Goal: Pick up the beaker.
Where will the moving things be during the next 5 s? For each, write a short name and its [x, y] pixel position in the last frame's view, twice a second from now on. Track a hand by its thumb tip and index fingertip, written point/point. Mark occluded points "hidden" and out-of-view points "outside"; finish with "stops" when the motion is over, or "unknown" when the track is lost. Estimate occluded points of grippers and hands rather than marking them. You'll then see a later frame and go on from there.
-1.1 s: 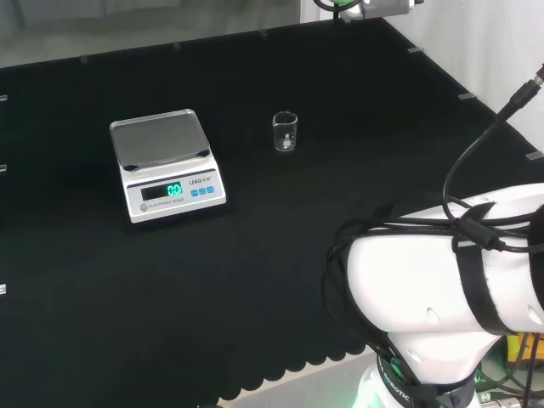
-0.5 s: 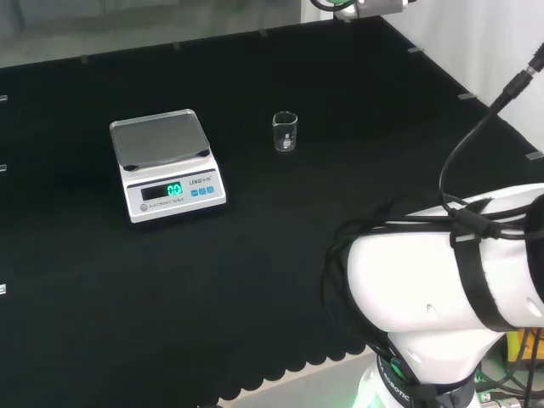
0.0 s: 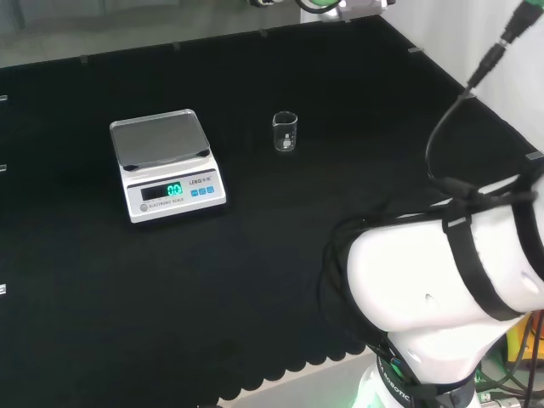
five-fingered robot hand: [254, 2]/[318, 16] [242, 21]/[301, 35] [230, 40]/[285, 54] [239, 71]/[287, 79] [246, 94]/[288, 97] [251, 111]/[288, 110] [257, 128]/[290, 121] [272, 147]/[297, 136] [274, 145]/[289, 138] [273, 144]/[282, 134] [274, 143]/[283, 133]

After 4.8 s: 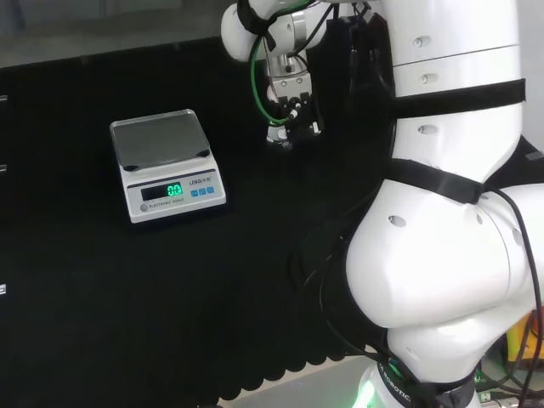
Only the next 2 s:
small clear glass beaker: [282, 132] [284, 129] [281, 121] [269, 109] [256, 98]
five-fingered robot hand: [274, 144]/[282, 134] [275, 141]/[285, 132] [273, 133]/[283, 122] [260, 121]/[270, 109] [246, 109]/[258, 96]

